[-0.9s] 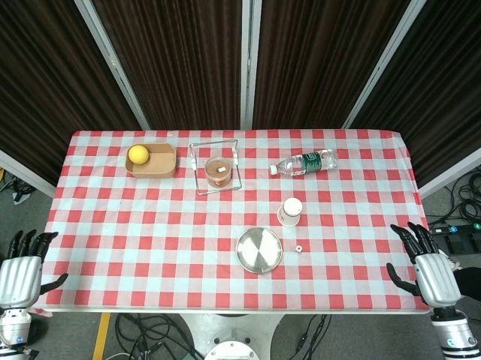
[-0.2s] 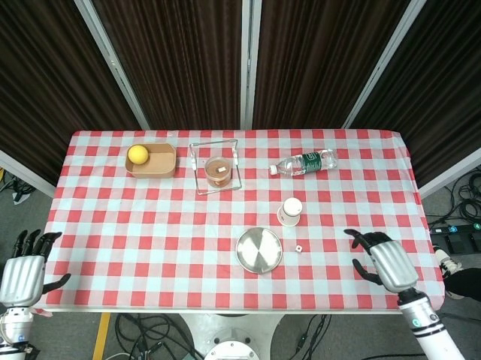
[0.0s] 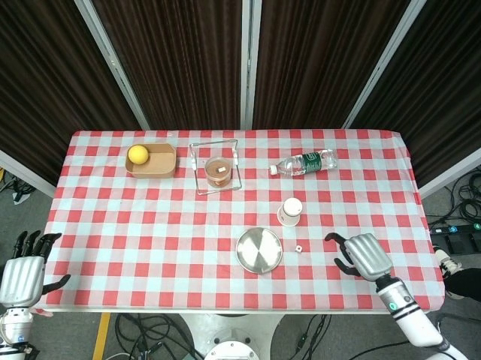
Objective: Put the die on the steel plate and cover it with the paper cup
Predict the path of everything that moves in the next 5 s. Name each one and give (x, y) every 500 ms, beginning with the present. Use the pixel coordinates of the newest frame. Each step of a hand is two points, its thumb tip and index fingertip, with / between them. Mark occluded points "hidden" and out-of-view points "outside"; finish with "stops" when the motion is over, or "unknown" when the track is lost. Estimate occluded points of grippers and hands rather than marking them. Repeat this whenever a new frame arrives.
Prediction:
small white die: (298, 248) (298, 248) (298, 248) (279, 249) (264, 247) (259, 242) (259, 242) (259, 242) (259, 242) hidden hidden
white paper cup: (289, 211) (289, 211) (289, 211) (289, 211) (289, 211) (289, 211) (289, 211) (286, 214) (272, 227) (264, 240) (261, 247)
right robot hand: (335, 259)/(325, 239) (309, 253)/(302, 243) (301, 252)/(295, 245) (281, 253)/(276, 245) (269, 251)/(259, 235) (281, 236)/(268, 205) (299, 222)/(297, 186) (288, 222)/(283, 195) (276, 236)/(267, 215) (267, 249)/(257, 230) (263, 256)/(252, 237)

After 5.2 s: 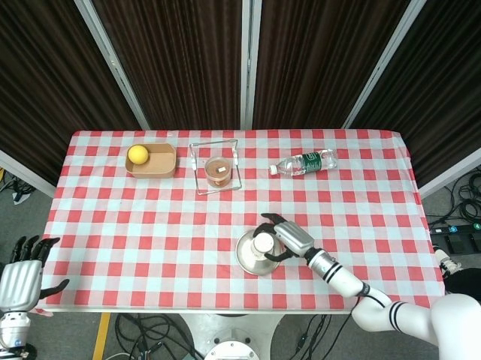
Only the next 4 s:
white paper cup: (262, 245) (260, 247) (255, 256) (257, 250) (255, 255) (260, 245) (276, 217) (289, 210) (289, 211)
right robot hand: (265, 254)/(253, 236) (263, 256)/(251, 238) (260, 266)/(246, 248) (261, 259)/(248, 242) (259, 264)/(245, 247) (263, 254)/(251, 237) (279, 226)/(271, 206) (296, 216)/(291, 188) (341, 236)/(339, 198)

